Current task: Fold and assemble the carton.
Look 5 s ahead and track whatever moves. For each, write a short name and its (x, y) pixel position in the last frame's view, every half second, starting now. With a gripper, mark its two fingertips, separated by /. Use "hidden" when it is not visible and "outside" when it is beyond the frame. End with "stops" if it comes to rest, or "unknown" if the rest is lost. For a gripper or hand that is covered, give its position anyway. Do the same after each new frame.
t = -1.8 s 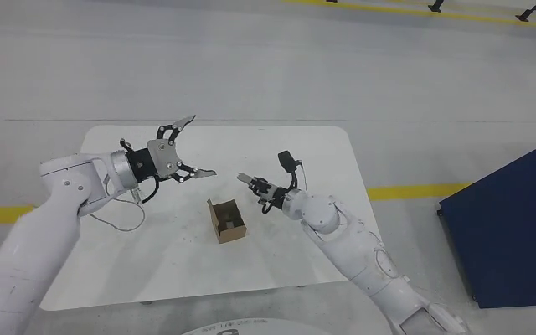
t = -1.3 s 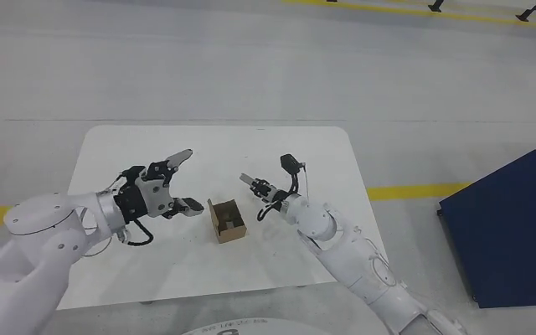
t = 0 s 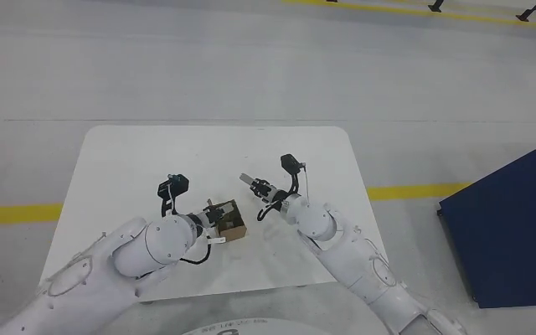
small brown cardboard carton: (228, 221) (228, 208) (228, 192) (224, 191) (225, 189) (224, 191) (224, 195) (224, 198) (225, 197) stops
left gripper: (232, 206)/(221, 228) (224, 191)/(220, 214) (216, 171)/(218, 197) (215, 170)/(217, 196) (218, 169)/(219, 195) (219, 170)/(219, 195) (222, 174)/(217, 194) (230, 163)/(217, 188) (228, 154)/(213, 182) (230, 141)/(216, 179) (230, 129)/(216, 175)
right gripper: (240, 175)/(255, 197) (240, 175)/(255, 197) (240, 175)/(255, 197) (244, 173)/(256, 197) (236, 166)/(247, 190) (229, 174)/(238, 198) (225, 178)/(235, 201) (223, 183)/(234, 204) (220, 188)/(234, 209) (222, 192)/(236, 208) (224, 194)/(238, 207)

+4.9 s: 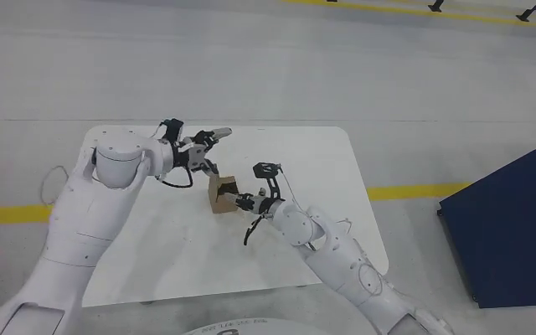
small brown cardboard carton: (224, 193) (224, 191) (222, 181) stops
left gripper: (231, 131)/(218, 177) (225, 124)/(209, 170) (221, 126)/(205, 171) (206, 120)/(195, 168) (187, 113)/(182, 165) (167, 111)/(167, 163) (167, 111)/(167, 163) (184, 118)/(181, 169) (212, 128)/(203, 175) (220, 128)/(209, 172) (231, 133)/(216, 172)
right gripper: (224, 194)/(238, 208) (226, 191)/(237, 202) (228, 191)/(232, 195) (234, 191)/(237, 195) (237, 189)/(239, 192) (223, 173)/(225, 176) (221, 173)/(223, 176) (217, 177)/(219, 179) stops

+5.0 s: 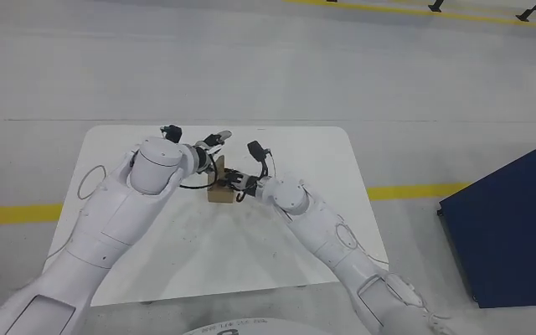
small brown cardboard carton: (221, 183) (221, 182) (221, 182) (226, 181) (229, 180) stops
left gripper: (231, 133)/(216, 172) (237, 138)/(221, 172) (244, 143)/(225, 172) (235, 118)/(214, 155) (230, 103)/(207, 145) (229, 102)/(206, 144) (227, 103)/(203, 143) (223, 106)/(195, 141) (216, 118)/(189, 146) (211, 159)/(194, 170) (227, 160)/(210, 171)
right gripper: (219, 180)/(221, 183) (232, 181)/(234, 184) (245, 182)/(248, 185) (248, 180)/(251, 183) (249, 178)/(252, 182) (249, 178)/(251, 182) (249, 176)/(252, 182) (248, 170)/(254, 184) (247, 164)/(256, 186) (242, 162)/(257, 187) (239, 160)/(250, 188)

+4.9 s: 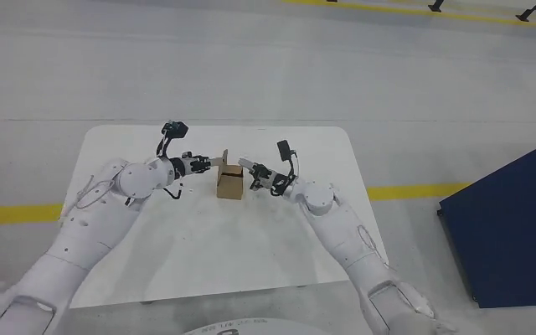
small brown cardboard carton: (230, 179) (237, 178) (238, 178) (238, 179) (238, 179) (237, 178) (235, 177) (229, 181) (224, 187) stops
left gripper: (225, 160)/(208, 171) (235, 160)/(217, 169) (232, 150)/(214, 162) (230, 140)/(212, 156) (230, 136)/(213, 154) (236, 143)/(219, 159) (237, 150)/(223, 163) (222, 157)/(214, 163) (220, 153)/(210, 161) (222, 151)/(207, 162) (220, 159)/(205, 169)

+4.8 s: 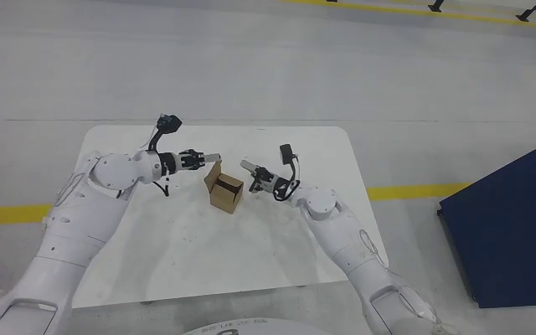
left gripper: (220, 157)/(204, 167) (218, 163)/(207, 171) (218, 166)/(208, 174) (219, 167)/(208, 175) (220, 168)/(208, 176) (223, 172)/(210, 179) (226, 175)/(213, 181) stops
right gripper: (241, 162)/(250, 191) (241, 162)/(250, 192) (238, 166)/(248, 195) (235, 173)/(244, 200) (232, 179)/(241, 204) (233, 178)/(242, 203) (234, 176)/(242, 201) (241, 179)/(249, 202) (244, 186)/(251, 205) (242, 189)/(248, 205) (241, 189)/(248, 205)

